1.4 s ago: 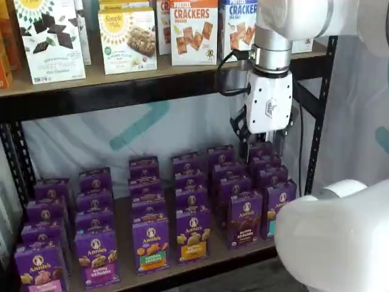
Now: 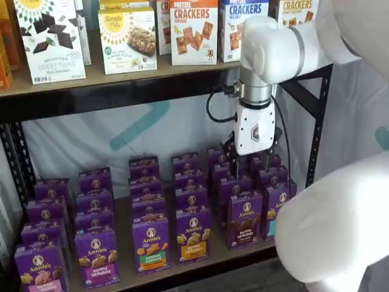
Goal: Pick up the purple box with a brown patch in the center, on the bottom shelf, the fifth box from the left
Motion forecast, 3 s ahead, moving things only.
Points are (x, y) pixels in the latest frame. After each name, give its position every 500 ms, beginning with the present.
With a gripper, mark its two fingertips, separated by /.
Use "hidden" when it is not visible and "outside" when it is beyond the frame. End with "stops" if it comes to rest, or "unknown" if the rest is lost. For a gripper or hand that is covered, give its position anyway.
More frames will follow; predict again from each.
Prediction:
white gripper with black fingers: (236, 179)/(267, 173) (235, 188)/(265, 182) (234, 197)/(263, 191) (233, 204)/(261, 198) (233, 205)/(260, 199) stops

